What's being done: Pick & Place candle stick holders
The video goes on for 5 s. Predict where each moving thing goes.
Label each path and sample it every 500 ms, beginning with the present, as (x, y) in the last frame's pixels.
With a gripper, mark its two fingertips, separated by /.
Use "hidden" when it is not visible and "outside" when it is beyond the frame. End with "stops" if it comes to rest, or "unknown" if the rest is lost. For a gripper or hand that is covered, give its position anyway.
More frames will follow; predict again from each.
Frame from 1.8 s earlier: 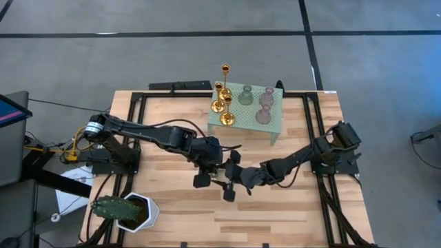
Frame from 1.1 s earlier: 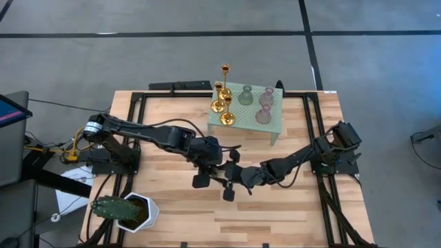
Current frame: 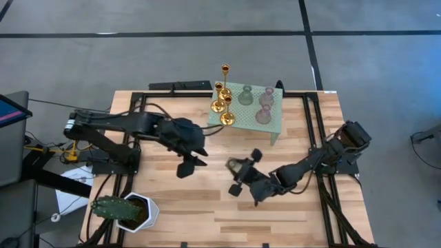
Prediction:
green glass candle holder: (235, 166) (242, 143) (241, 126) (242, 118) (243, 114) (245, 112) (245, 112) (242, 114) stops
robot's left gripper: (208, 156)/(207, 165) (195, 158)/(194, 165) stops
robot's right gripper: (225, 165)/(228, 160) (233, 137)/(238, 134) (234, 118)/(239, 116) (237, 112)/(242, 111) (239, 107)/(244, 105) (238, 106)/(245, 103) (235, 107)/(246, 103) (233, 107)/(242, 102) (233, 107)/(244, 102) (232, 110)/(243, 104) (228, 125)/(239, 117)

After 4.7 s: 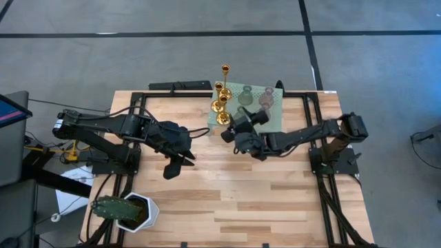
robot's left gripper: (195, 159)/(194, 165) (195, 159)/(194, 165) (195, 159)/(194, 165) (195, 160)/(194, 165) (180, 165)/(180, 165) (175, 162)/(175, 162) (161, 166)/(161, 166) (154, 158)/(154, 158) (144, 155)/(144, 155) (152, 190)/(151, 190) (160, 176)/(159, 176)
robot's right gripper: (231, 114)/(242, 107) (231, 130)/(239, 124) (237, 119)/(237, 119) (233, 127)/(233, 127) (238, 151)/(238, 151) (255, 151)/(255, 151) (274, 144)/(274, 144) (281, 145)/(281, 145) (288, 143)/(288, 143) stops

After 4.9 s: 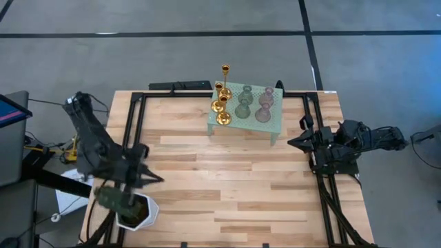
robot's left gripper: (165, 183)/(165, 183) (159, 163)/(158, 163) (172, 149)/(172, 149) (160, 133)/(160, 133) (144, 135)/(144, 136) (138, 131)/(138, 131) (154, 139)/(154, 139) (167, 149)/(167, 149) (171, 152)/(171, 152) (176, 153)/(176, 153) (176, 162)/(175, 163)
robot's right gripper: (288, 143)/(288, 143) (287, 142)/(287, 142) (288, 141)/(288, 141) (287, 142)/(287, 142) (287, 142)/(287, 142) (287, 142)/(287, 142) (287, 142)/(287, 142) (276, 152)/(276, 152) (274, 155)/(274, 155) stops

